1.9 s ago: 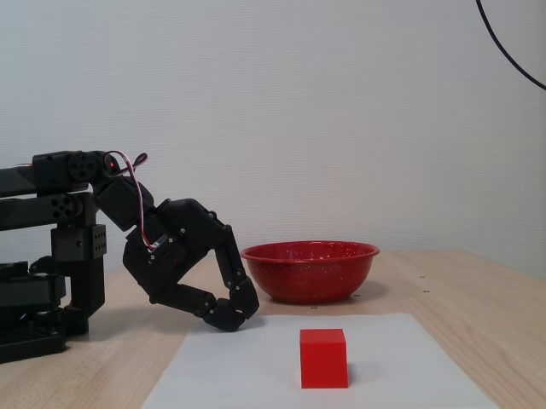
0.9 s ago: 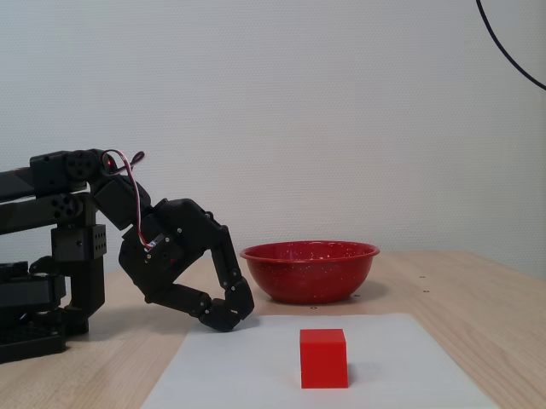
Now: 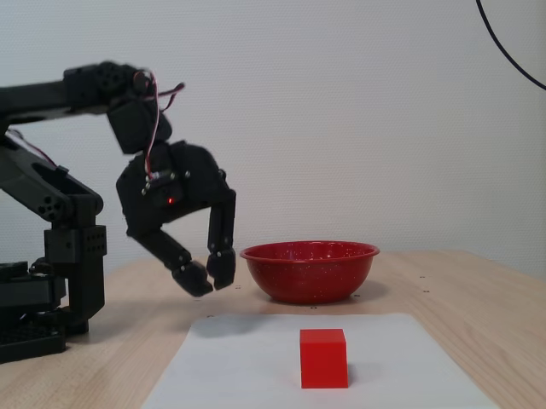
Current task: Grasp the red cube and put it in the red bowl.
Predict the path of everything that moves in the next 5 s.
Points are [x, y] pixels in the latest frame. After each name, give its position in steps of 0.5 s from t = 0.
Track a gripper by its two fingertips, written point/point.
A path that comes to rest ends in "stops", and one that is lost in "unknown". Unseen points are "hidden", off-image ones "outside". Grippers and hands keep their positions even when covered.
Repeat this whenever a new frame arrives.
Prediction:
red cube: [323, 358] [323, 358] [323, 358] [323, 358] [323, 358] [323, 358] [323, 358] [323, 358] [324, 357] [324, 356] [326, 325]
black robot gripper: [208, 293]/[218, 288] [212, 272]/[222, 269] [233, 269]/[247, 267] [244, 285]/[289, 280] [233, 317]/[341, 307] [245, 345]/[370, 337] [256, 356]/[377, 349] [265, 362]/[377, 355] [280, 360]/[365, 356] [295, 358]/[353, 357] [299, 329]/[352, 325]

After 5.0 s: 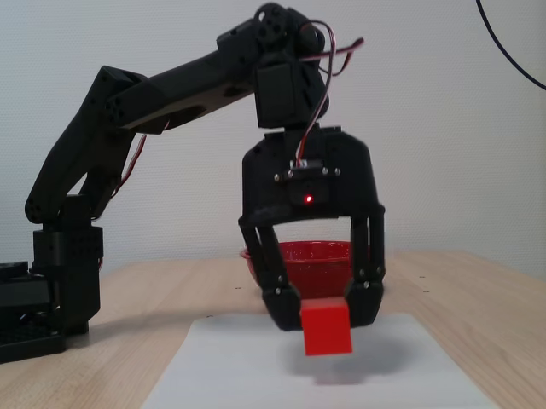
red cube: [326, 325] [349, 304] [375, 237] [348, 230] [321, 223] [299, 217] hidden hidden hidden hidden hidden
black robot gripper: [299, 329]/[352, 325] [322, 309]/[375, 301] [352, 245]/[397, 228] [327, 237]/[367, 222] [303, 230]/[336, 216] [286, 221]/[313, 209] [296, 207]/[315, 198] [294, 207]/[309, 199] [284, 214]/[295, 208] [277, 240]/[287, 233] [266, 281]/[278, 271]

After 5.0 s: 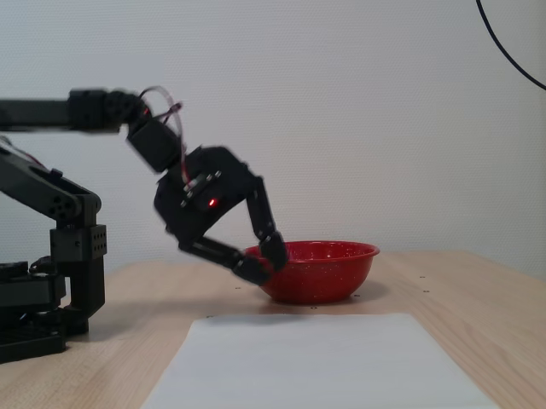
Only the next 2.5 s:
black robot gripper: [266, 281]/[278, 271] [265, 302]/[274, 290] [266, 303]/[274, 293] [240, 326]/[248, 318] stops

